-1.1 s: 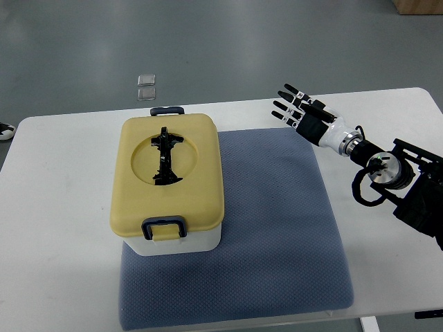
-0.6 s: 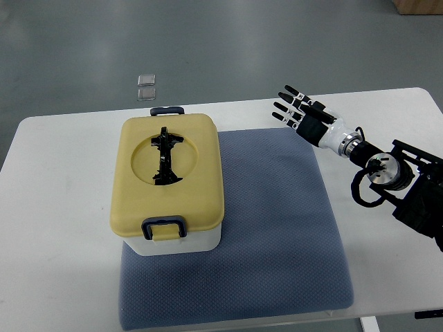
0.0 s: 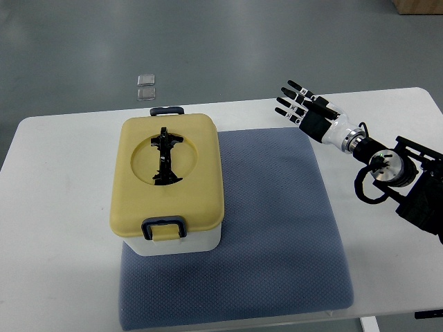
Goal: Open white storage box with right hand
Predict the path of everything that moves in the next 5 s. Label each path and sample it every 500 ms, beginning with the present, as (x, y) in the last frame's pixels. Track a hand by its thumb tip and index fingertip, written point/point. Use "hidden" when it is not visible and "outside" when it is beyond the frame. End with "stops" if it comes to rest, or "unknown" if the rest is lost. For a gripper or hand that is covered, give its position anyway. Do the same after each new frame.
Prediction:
yellow lid with black handle: (167, 173) (167, 173) (167, 173) (167, 173) (167, 173) (167, 173) (167, 173) (168, 174) (155, 149) (256, 106) (297, 137)
right robot hand: (305, 103)/(289, 82) (280, 91)/(269, 59) (232, 96)/(212, 43) (200, 134)/(145, 88) (184, 160)/(114, 138) (180, 164)/(116, 153) (183, 158)/(133, 154) (175, 152)/(154, 158) (174, 107)/(151, 107) (273, 70)/(253, 68) (309, 109)/(286, 105)

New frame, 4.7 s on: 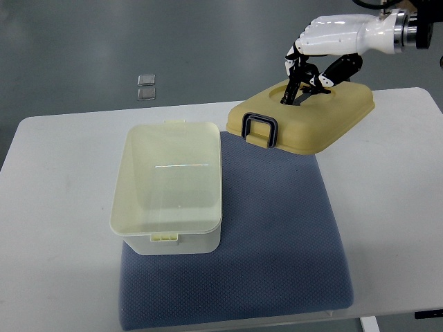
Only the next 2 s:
yellow lid with black handle: (301, 115) (293, 152) (287, 182) stops
right robot hand: (311, 82)/(292, 80) (308, 127)/(281, 122) (301, 160)/(267, 147) (280, 140)/(244, 98) (256, 79)/(257, 50)

